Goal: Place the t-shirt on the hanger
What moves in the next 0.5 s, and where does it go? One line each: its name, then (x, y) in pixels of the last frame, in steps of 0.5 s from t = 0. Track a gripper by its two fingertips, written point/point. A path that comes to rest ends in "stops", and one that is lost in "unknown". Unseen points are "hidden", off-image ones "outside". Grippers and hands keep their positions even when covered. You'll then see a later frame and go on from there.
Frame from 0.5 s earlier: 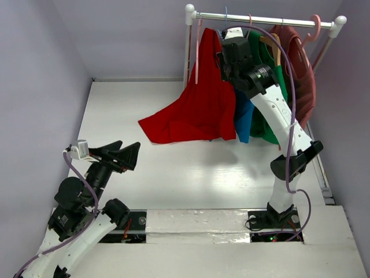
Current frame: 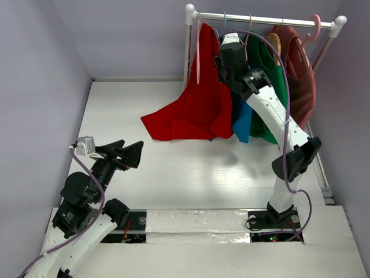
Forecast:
robot's right gripper: (226, 72)/(226, 72) (226, 71)/(249, 69)

